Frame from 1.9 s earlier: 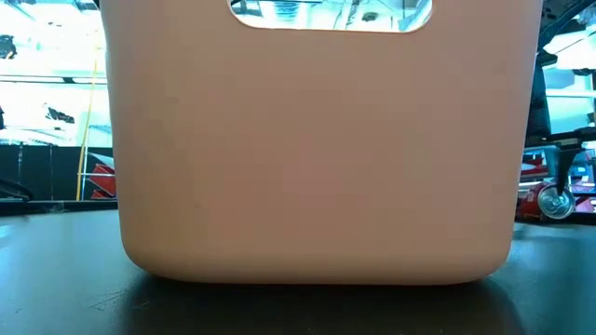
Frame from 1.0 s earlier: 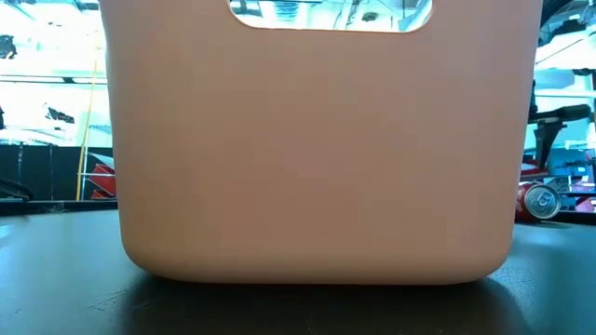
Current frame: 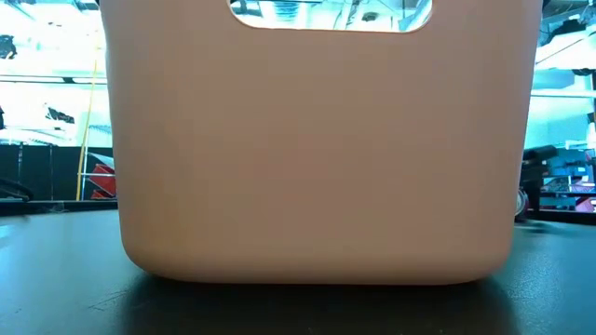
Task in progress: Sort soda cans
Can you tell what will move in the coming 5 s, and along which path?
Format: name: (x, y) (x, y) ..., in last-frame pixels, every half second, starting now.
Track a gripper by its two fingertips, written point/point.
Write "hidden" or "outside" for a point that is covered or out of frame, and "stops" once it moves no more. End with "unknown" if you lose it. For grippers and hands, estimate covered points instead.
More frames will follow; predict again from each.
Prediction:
red soda can: (503, 202) (500, 191) hidden (428, 24) (375, 17) (351, 14) (338, 12) (325, 10) (322, 8) (322, 7) hidden
left gripper: outside outside outside (289, 37)/(275, 51) (300, 33)/(286, 51) (305, 33)/(291, 38) (308, 33)/(294, 20) (311, 33)/(297, 3) (307, 34)/(291, 0) (303, 35)/(284, 0) outside
right gripper: (535, 211)/(488, 208) (531, 208)/(486, 203) (512, 144)/(480, 135) (458, 47)/(441, 30) (390, 11)/(385, 26) (381, 10)/(382, 28) (386, 15)/(394, 26) (392, 20)/(406, 24) (393, 22)/(408, 24) (393, 22)/(408, 24) outside

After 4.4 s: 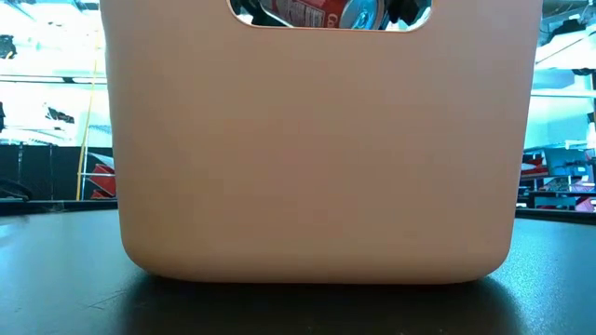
right gripper: (393, 22)/(408, 24) outside outside outside outside outside (389, 9)/(396, 3) outside outside outside outside

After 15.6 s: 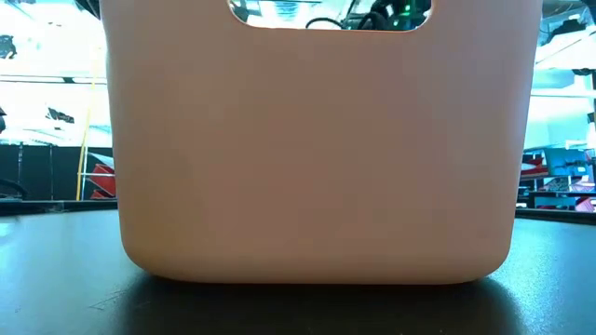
right gripper: outside outside outside outside (396, 29)/(438, 28) (397, 11)/(438, 11) (397, 8)/(438, 8) outside outside outside outside

